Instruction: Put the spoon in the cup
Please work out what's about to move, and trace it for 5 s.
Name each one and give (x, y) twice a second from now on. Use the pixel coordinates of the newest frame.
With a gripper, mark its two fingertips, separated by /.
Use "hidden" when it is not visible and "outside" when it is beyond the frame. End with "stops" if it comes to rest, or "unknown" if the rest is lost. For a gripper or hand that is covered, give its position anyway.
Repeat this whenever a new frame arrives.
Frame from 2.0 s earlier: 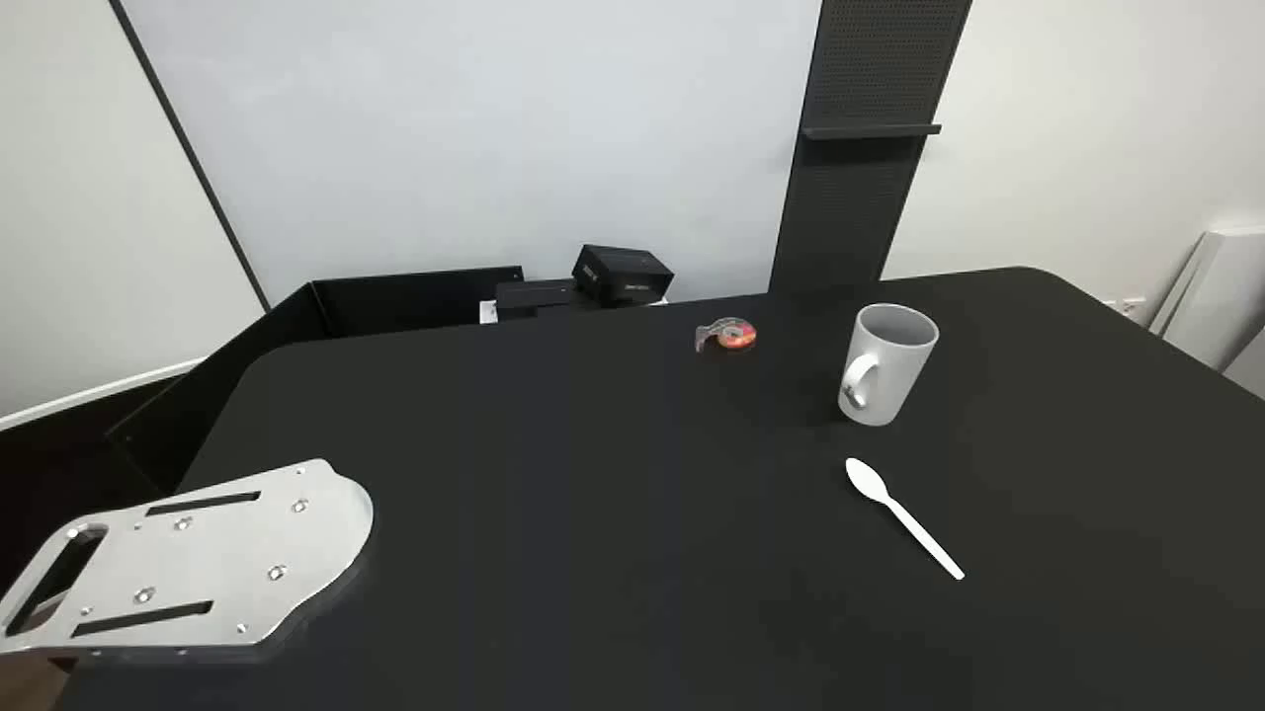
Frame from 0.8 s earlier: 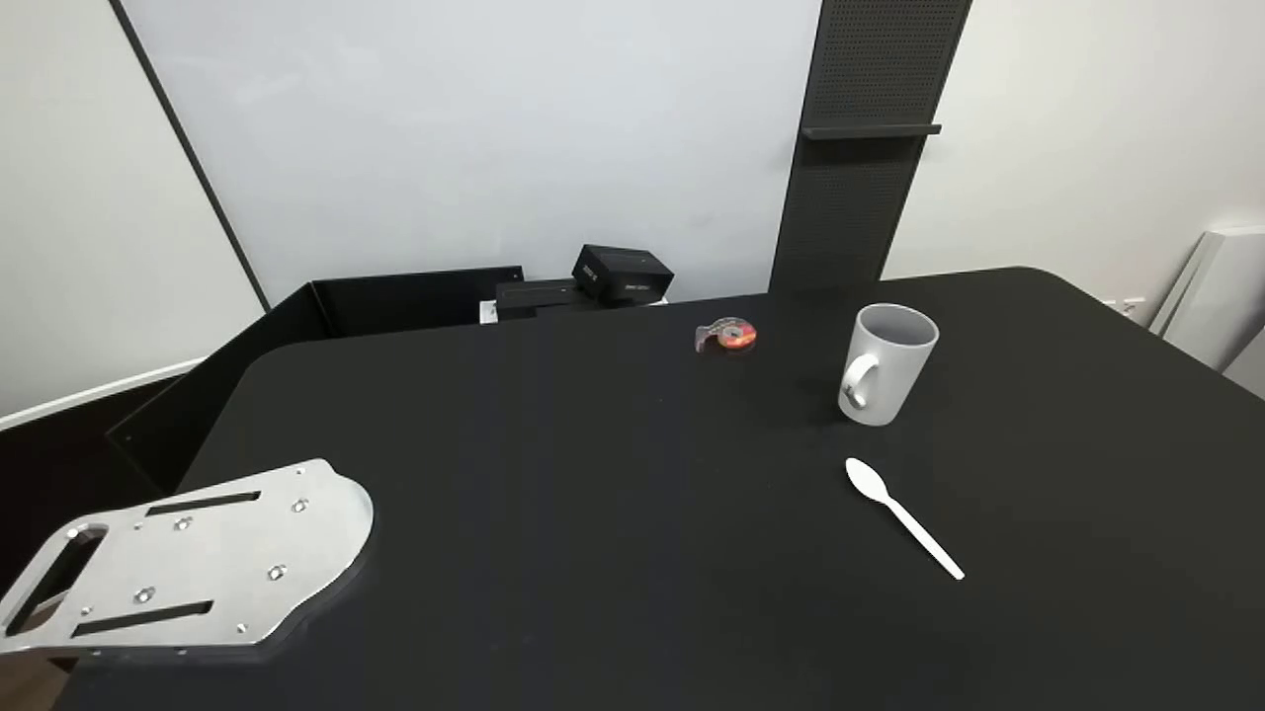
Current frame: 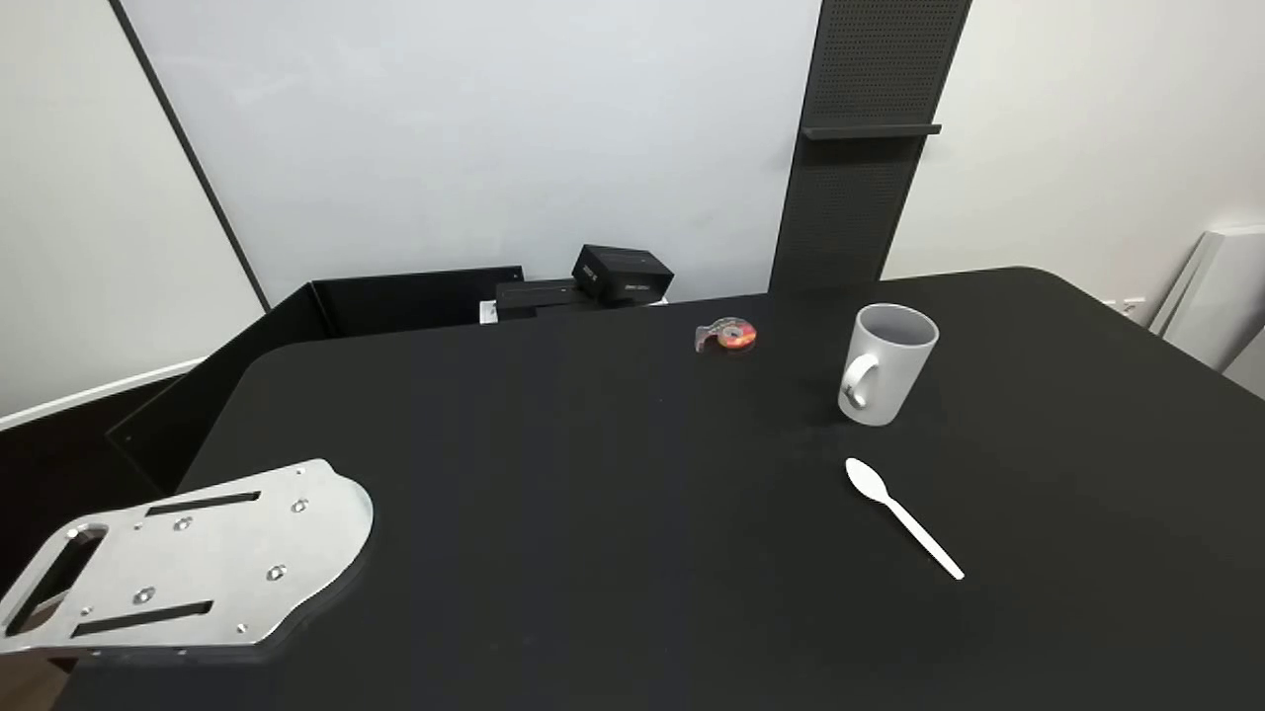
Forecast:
black robot gripper: outside (1176, 269)/(1194, 237) (1070, 342)/(1101, 301) (1025, 386)/(1061, 340) (1010, 401)/(1048, 354) (998, 410)/(1037, 362) (964, 436)/(1004, 389) (934, 466)/(974, 419) (914, 497)/(954, 447) (904, 520)/(945, 471) (883, 535)/(925, 486)

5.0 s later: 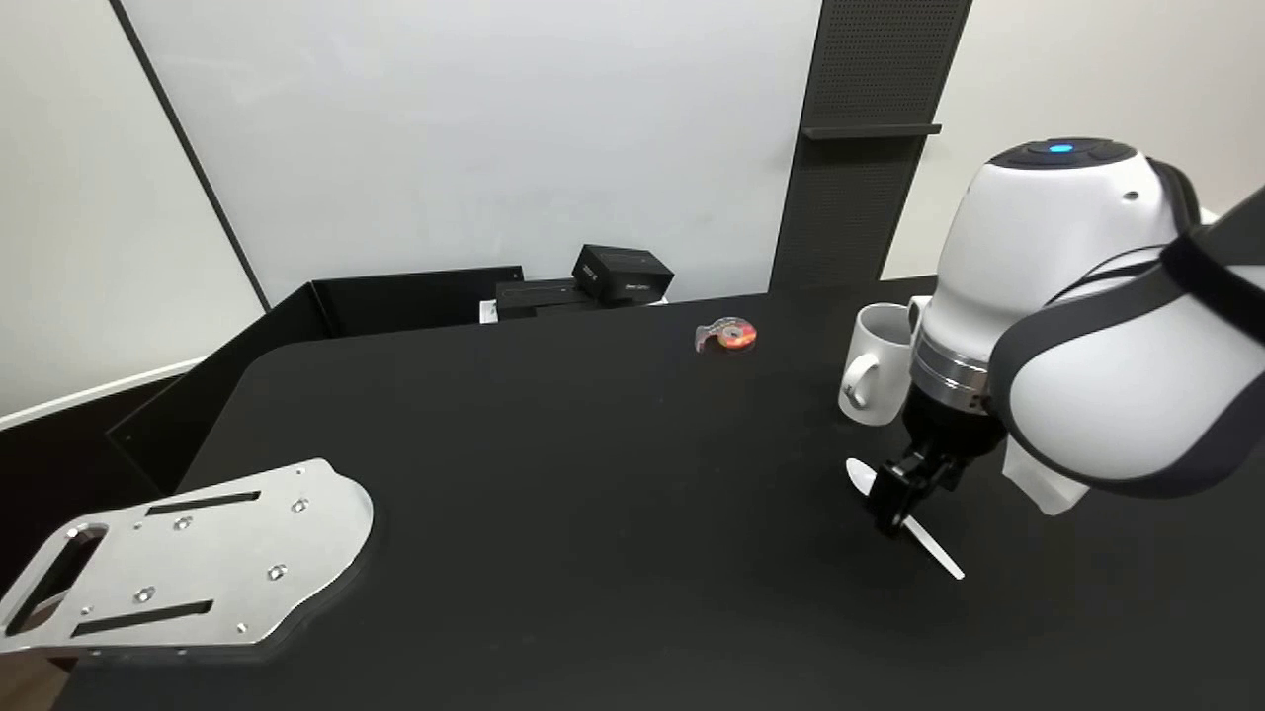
white plastic spoon: (901, 515) (901, 515) (901, 515) (899, 508) (889, 465) (885, 389) (894, 331) (903, 272) (913, 242) (908, 260) (893, 298)
black robot gripper: (883, 535)/(925, 486) (876, 539)/(918, 490) (877, 525)/(900, 497) (877, 507)/(887, 493) (867, 463)/(877, 449) (862, 387)/(872, 373) (874, 326)/(882, 313) (886, 265)/(893, 253) (896, 236)/(904, 224) (887, 252)/(895, 240) (866, 273)/(881, 258)

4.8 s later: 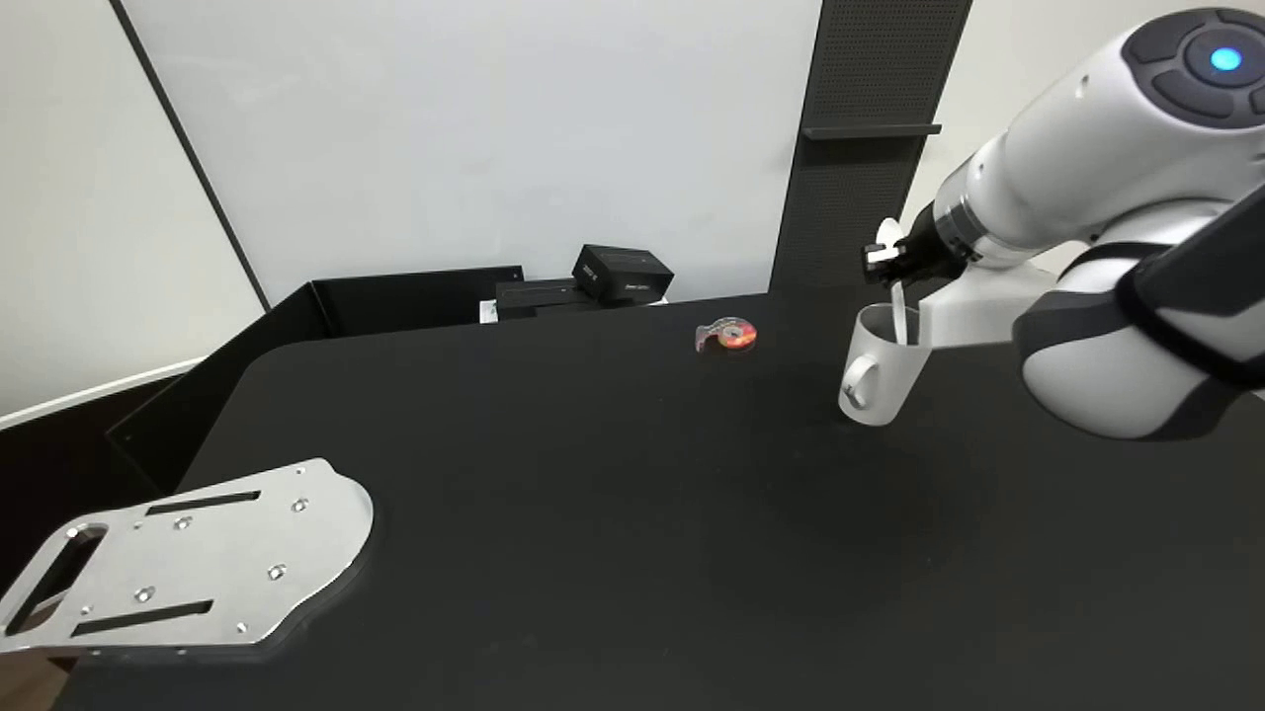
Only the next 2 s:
white plastic spoon: (897, 282) (886, 321) (876, 354) stops
black robot gripper: (872, 271)/(880, 259) (857, 276)/(884, 258) (842, 280)/(890, 257) (860, 304)/(924, 269) (878, 350)/(954, 292)

